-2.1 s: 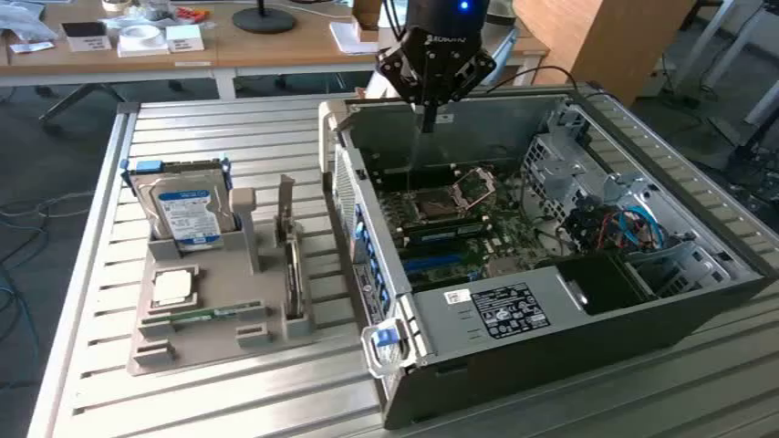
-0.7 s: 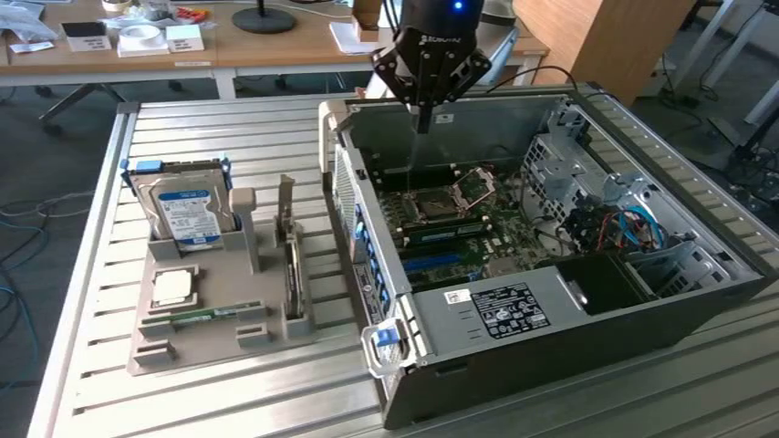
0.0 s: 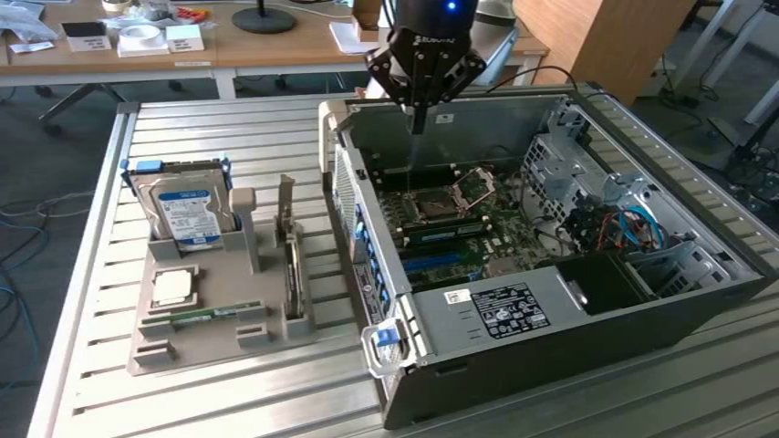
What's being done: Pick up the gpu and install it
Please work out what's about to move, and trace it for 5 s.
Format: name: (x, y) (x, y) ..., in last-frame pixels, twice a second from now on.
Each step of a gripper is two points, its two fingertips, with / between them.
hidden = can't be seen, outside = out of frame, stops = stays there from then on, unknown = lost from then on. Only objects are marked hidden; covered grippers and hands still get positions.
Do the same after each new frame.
gripper: (414, 128)/(413, 128) (411, 129)/(411, 129) (409, 129)/(408, 129) (405, 129)/(404, 129) (399, 130)/(399, 130) (393, 131)/(393, 131) (388, 132)/(388, 132) (383, 132)/(382, 132) (377, 133)/(377, 133) (371, 134)/(371, 134) (366, 135)/(365, 135)

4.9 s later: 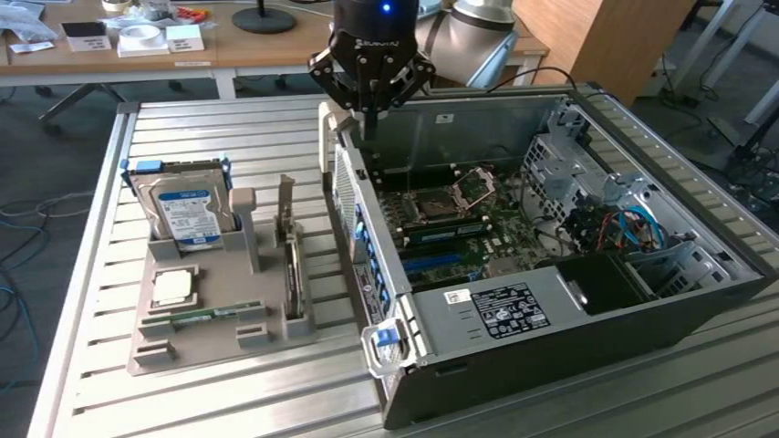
gripper: (367, 135)/(367, 135) (362, 135)/(361, 135) (357, 136)/(357, 136) (353, 137)/(352, 137) (348, 137)/(347, 137) (340, 138)/(340, 138) (332, 139)/(331, 140) (325, 140)/(324, 140) (317, 142)/(316, 142) (309, 142)/(309, 143) (303, 143)/(302, 143)

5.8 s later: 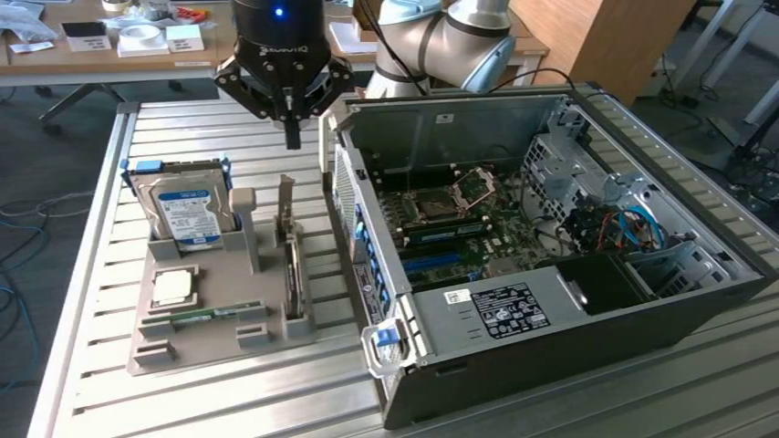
gripper: (293, 145)/(292, 145) (286, 146)/(286, 146) (279, 146)/(279, 147) (273, 147)/(272, 147) (268, 148)/(267, 148) (268, 148)/(267, 148) (267, 148)/(266, 148) (268, 148)/(268, 148) (269, 149)/(269, 149) (270, 154)/(269, 154) (271, 160)/(270, 160)

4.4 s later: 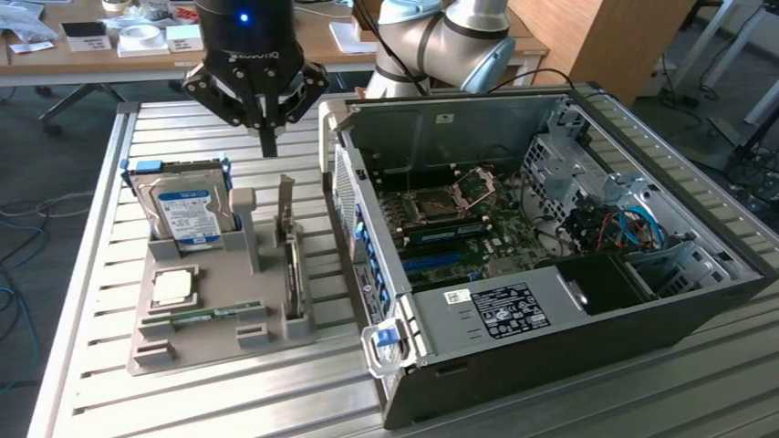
gripper: (270, 153)/(269, 153) (271, 159)/(270, 159) (271, 164)/(271, 164) (272, 171)/(272, 171) (272, 171)/(272, 172) (273, 173)/(272, 173) (273, 174)/(273, 174) (274, 174)/(273, 174) (274, 174)/(273, 174) (275, 174)/(272, 174) (284, 173)/(262, 174)

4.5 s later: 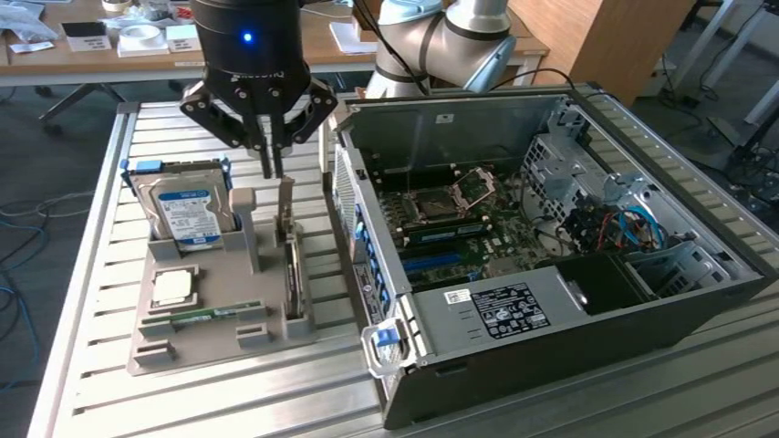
gripper: (275, 174)/(272, 174) (284, 173)/(262, 174) (286, 172)/(260, 174) (286, 172)/(260, 174) (291, 172)/(256, 174) (293, 174)/(254, 177) (294, 180)/(255, 183) (294, 187)/(256, 190) (294, 191)/(257, 194) stops

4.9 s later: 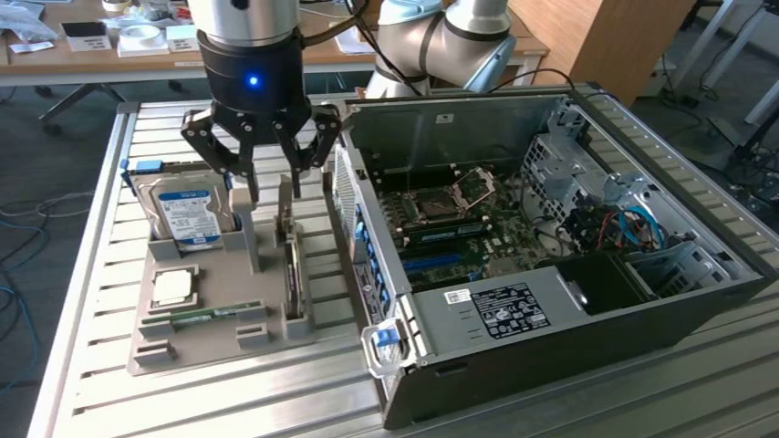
gripper: (295, 194)/(257, 197) (295, 200)/(258, 203) (296, 205)/(259, 209) (296, 211)/(260, 214) (296, 212)/(261, 216) (298, 214)/(262, 218) (299, 218)/(264, 222) (300, 221)/(266, 225) (301, 226)/(267, 230) (302, 230)/(268, 234) (302, 234)/(269, 238)

